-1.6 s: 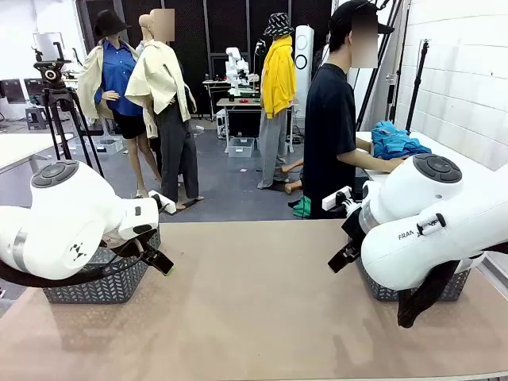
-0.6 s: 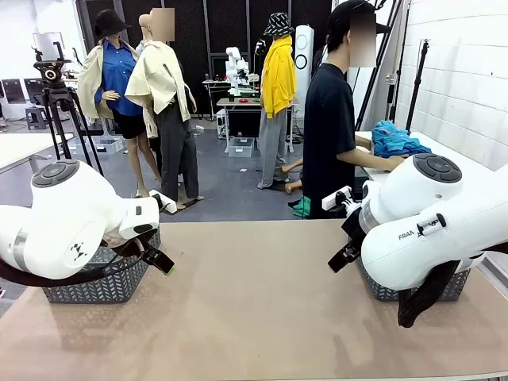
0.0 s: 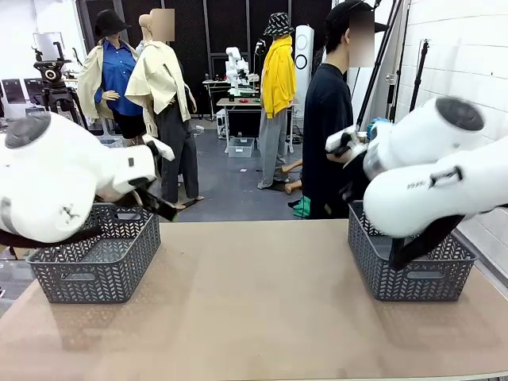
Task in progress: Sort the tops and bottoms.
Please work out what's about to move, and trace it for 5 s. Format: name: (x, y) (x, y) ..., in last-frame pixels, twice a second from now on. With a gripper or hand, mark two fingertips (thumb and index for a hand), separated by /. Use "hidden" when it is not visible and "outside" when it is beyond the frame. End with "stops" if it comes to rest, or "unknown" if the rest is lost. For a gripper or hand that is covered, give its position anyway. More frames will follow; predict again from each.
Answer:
white perforated plastic basket: hidden hidden (383, 148) (381, 148) (375, 148) (352, 155) (322, 163) (293, 176) (276, 187) (264, 200) (258, 216)
white shirt: hidden hidden (385, 149) (383, 149) (376, 150) (353, 157) (324, 165) (293, 178) (274, 190) (263, 203) (258, 220)
dark blue garment: hidden hidden (383, 137) (381, 137) (375, 138) (350, 144) (319, 151) (294, 162) (279, 171) (266, 183) (258, 200)
light blue buttoned shirt: (381, 129) (379, 127) (376, 124) (375, 124) (375, 125) (353, 131) (321, 139) (295, 150) (280, 158) (267, 167) (258, 182)
hand on the left: (361, 149)/(373, 153) (373, 147)/(385, 152) (386, 144)/(398, 150) (383, 144)/(395, 149) (373, 144)/(386, 150) (338, 151)/(349, 157) (291, 158)/(299, 166) (253, 163)/(256, 172) (231, 172)/(232, 181) (214, 182)/(216, 191) (205, 193)/(208, 203)
hand on the right: outside outside outside outside outside outside outside (331, 167)/(321, 180) (328, 173)/(315, 186) (318, 180)/(309, 194) (312, 186)/(306, 200)
robot's left gripper: (171, 216)/(144, 200) (55, 179)/(21, 165) outside outside outside stops
robot's right gripper: (359, 187)/(332, 203) (492, 145)/(455, 159) outside outside stops

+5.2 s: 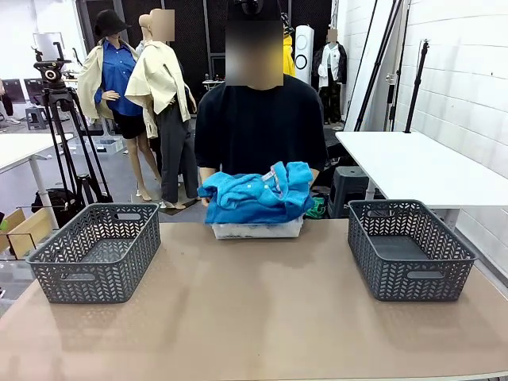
white perforated plastic basket: (257, 222) (257, 214) (256, 231) (256, 235) (257, 187) (258, 175) (257, 182) (257, 185) (271, 183) (304, 178) (337, 164)
white shirt: (256, 228) hidden hidden (256, 241) stops
dark blue garment: (257, 207) (250, 215) (245, 253) (241, 282) stops
light blue buttoned shirt: (257, 188) (256, 212) (250, 267) (245, 312) stops
hand on the left: (204, 197)/(207, 207) (195, 218)/(201, 234) (201, 224)/(198, 243) (206, 219)/(197, 240) (205, 176)/(204, 194) (209, 163)/(210, 179) (213, 167)/(211, 183) (214, 170)/(210, 184) (229, 171)/(230, 183) (267, 171)/(282, 182) (314, 159)/(335, 166)
hand on the right: (310, 188)/(306, 203) (320, 219)/(313, 237) (311, 223)/(314, 243) (304, 218)/(314, 240) (307, 181)/(310, 201) (303, 164)/(305, 182) (300, 166)/(304, 183) (300, 168)/(305, 186) (303, 165)/(313, 181) (310, 156)/(331, 166) (332, 148)/(352, 148)

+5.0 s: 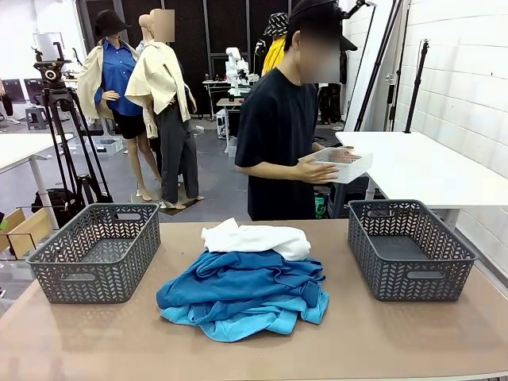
white perforated plastic basket: (337, 164) (360, 158) (389, 159) (406, 163) (408, 164) stops
hand on the left: (314, 159)/(335, 166) (355, 152)/(374, 158) (398, 154)/(417, 163) (421, 163)/(433, 167) (405, 164)/(411, 169) (358, 181)/(359, 187) (277, 213)/(274, 220) (247, 215)/(243, 222) (233, 219)/(230, 226) (228, 224)/(225, 231) (221, 225)/(218, 233)
hand on the right: (332, 148)/(352, 148) (345, 143)/(356, 141) (373, 139)/(383, 144) (391, 141)/(401, 147) (390, 139)/(394, 144) (377, 157)/(379, 162) (345, 199)/(349, 206) (311, 213)/(317, 217) (310, 218)/(315, 224) (315, 222)/(319, 229) (310, 224)/(314, 231)

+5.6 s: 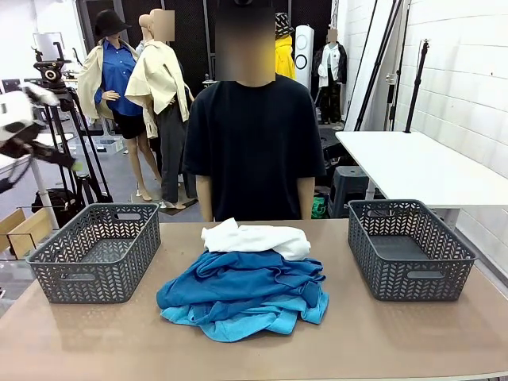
white shirt: (256, 240) (256, 240) (256, 240) (256, 240) (256, 240) (256, 240) (256, 240) (256, 240) (256, 238) (254, 216) (237, 177)
robot's left gripper: (74, 169)/(46, 157) (187, 201)/(174, 181) (198, 206)/(186, 185) (210, 208)/(197, 188) (247, 227)/(239, 208) (247, 243)/(242, 224) (246, 248)/(242, 230) (247, 245)/(245, 236) (247, 240)/(246, 238) (245, 202)/(244, 200) (238, 123)/(238, 121)

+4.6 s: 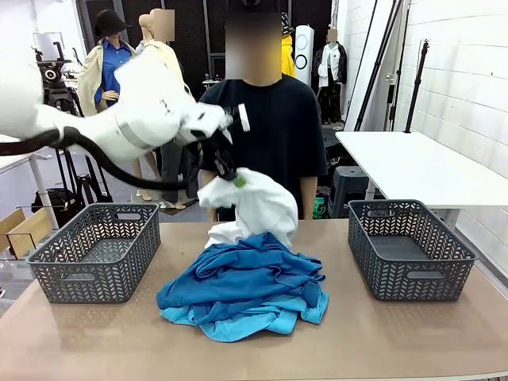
white shirt: (254, 210) (233, 169) (217, 133) (210, 118) (210, 118) (211, 119) (211, 119) (211, 119) (210, 119) (173, 112) (82, 94)
hand on the left: (217, 226)/(214, 234) (217, 226)/(214, 234) outside outside (121, 144)/(110, 145) (118, 161)/(107, 173) (112, 175)/(101, 194) (109, 177)/(98, 197) (112, 177)/(102, 197) (118, 173)/(109, 191) (125, 169)/(114, 184)
robot's left gripper: (244, 188)/(243, 187) (235, 107)/(235, 105) (212, 22)/(211, 20) outside outside outside outside outside outside outside outside

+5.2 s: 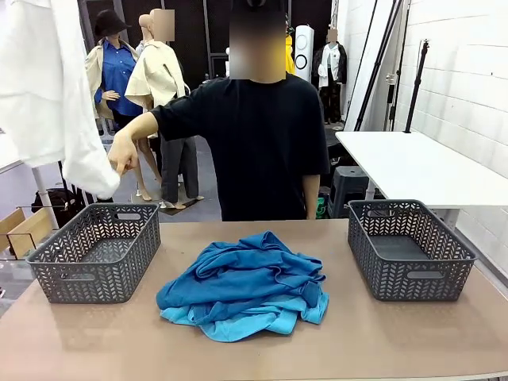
white shirt: (46, 87) (65, 104) (71, 158) (81, 195) (91, 224) (92, 244) (94, 244) (103, 252) (102, 254) stops
robot's left gripper: outside outside (40, 48)/(37, 46) (61, 132)/(59, 130) (71, 196)/(68, 195) (87, 240)/(85, 239) (91, 240)/(89, 239) (121, 246)/(119, 245) (121, 260)/(119, 260) (121, 264)/(116, 262) (120, 256)/(103, 252)

